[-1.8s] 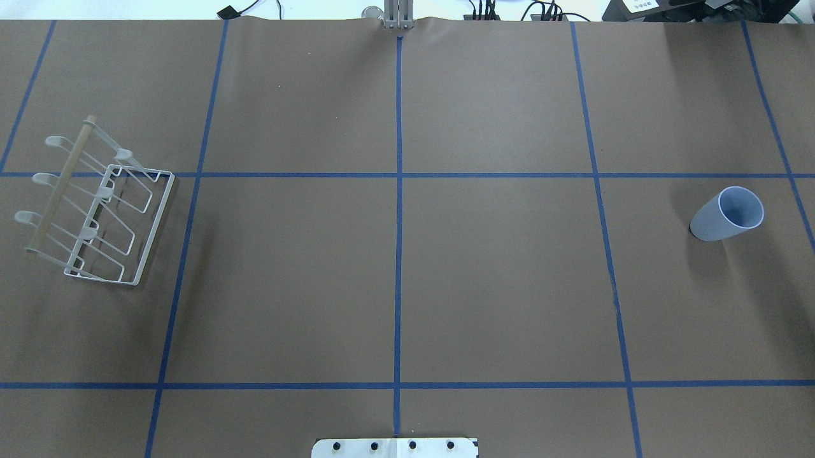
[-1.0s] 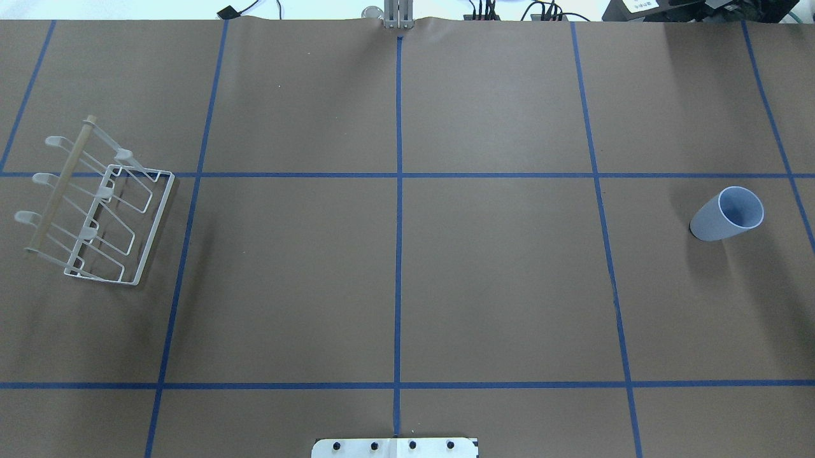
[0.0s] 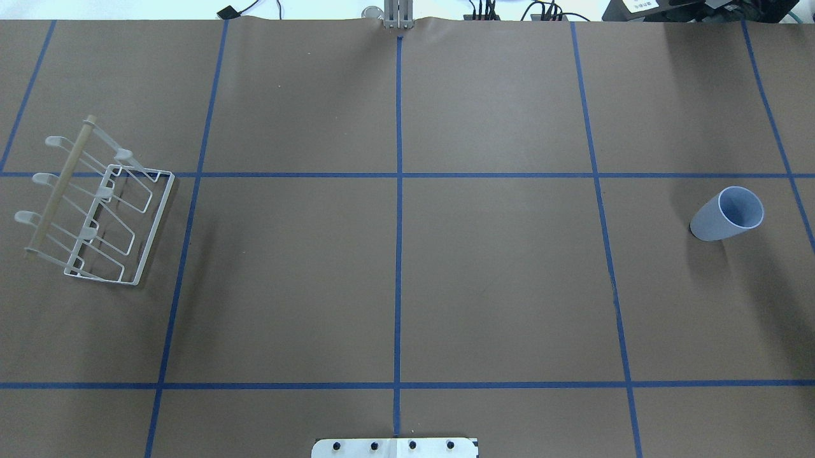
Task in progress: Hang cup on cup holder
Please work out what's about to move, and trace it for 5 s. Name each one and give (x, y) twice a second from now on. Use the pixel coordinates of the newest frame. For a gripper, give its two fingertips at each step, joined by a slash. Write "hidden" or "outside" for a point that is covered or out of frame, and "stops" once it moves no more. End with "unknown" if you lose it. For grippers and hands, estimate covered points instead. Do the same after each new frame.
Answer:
light blue cup: (727, 214) (727, 214) (727, 214) (727, 214) (728, 213) (722, 208) (696, 187) (653, 139) (604, 115) (539, 148) (478, 191)
robot's left gripper: outside outside outside outside outside outside outside outside outside (7, 75)/(43, 64) (104, 75)/(129, 46)
robot's right gripper: outside outside (806, 183)/outside (783, 200)/outside (779, 207)/(814, 197) (782, 205)/(788, 203) (756, 185)/(758, 185) (712, 128)/(714, 128) (660, 111)/(662, 112) (585, 145)/(586, 145) (516, 196)/(517, 196)

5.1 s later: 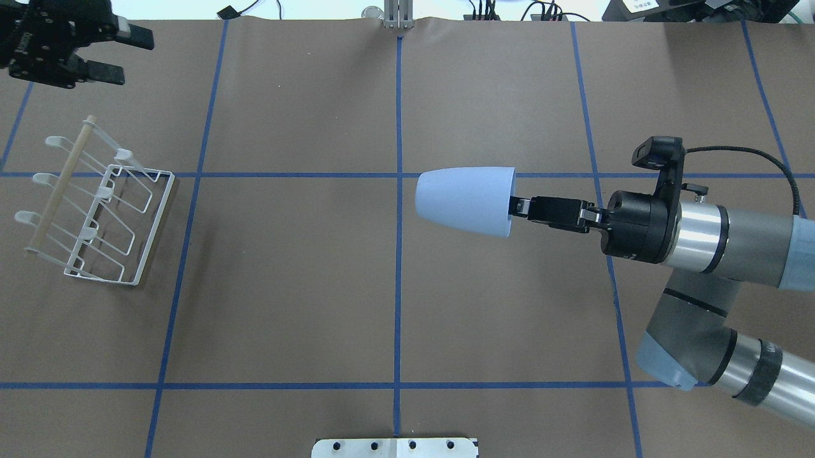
light blue cup: (467, 200) (442, 199) (431, 193) (423, 187) (420, 184) (420, 184) (420, 184) (420, 192) (424, 199) (411, 173) (379, 141)
robot's left gripper: (129, 76)/(153, 44) (268, 121)/(289, 76) (324, 153)/(334, 97) (361, 182)/(368, 123) (371, 190)/(378, 131) (381, 200)/(390, 140) (384, 207)/(392, 148) (389, 206)/(397, 162) (385, 213)/(394, 173) (376, 192)/(384, 152) (342, 150)/(348, 110)
robot's right gripper: (506, 202)/(507, 202) (476, 204)/(476, 205) (463, 197)/(463, 198) (454, 191)/(454, 192) (453, 188)/(453, 189) (452, 189)/(452, 189) (453, 188)/(453, 189) (452, 187)/(452, 189) (476, 189)/(473, 195) (516, 182)/(513, 189) (570, 156)/(569, 165)

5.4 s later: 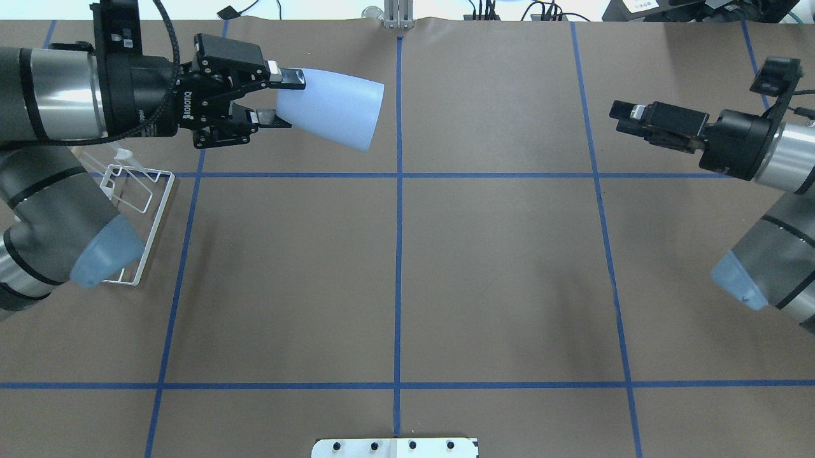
light blue cup: (331, 108) (258, 79) (162, 54) (93, 65) (87, 101) (100, 126) (107, 137) (119, 148) (136, 161) (145, 168) (145, 168)
robot's left gripper: (296, 116)/(305, 81) (227, 76)/(247, 51) (127, 42)/(156, 32) (50, 36)/(89, 39) (53, 83)/(92, 89) (68, 104)/(106, 110) (76, 113)/(114, 120) (88, 126)/(125, 133) (74, 119)/(124, 129) (7, 99)/(66, 110) outside
robot's right gripper: (628, 106)/(637, 120) (719, 66)/(753, 68) outside outside outside outside outside outside outside outside outside

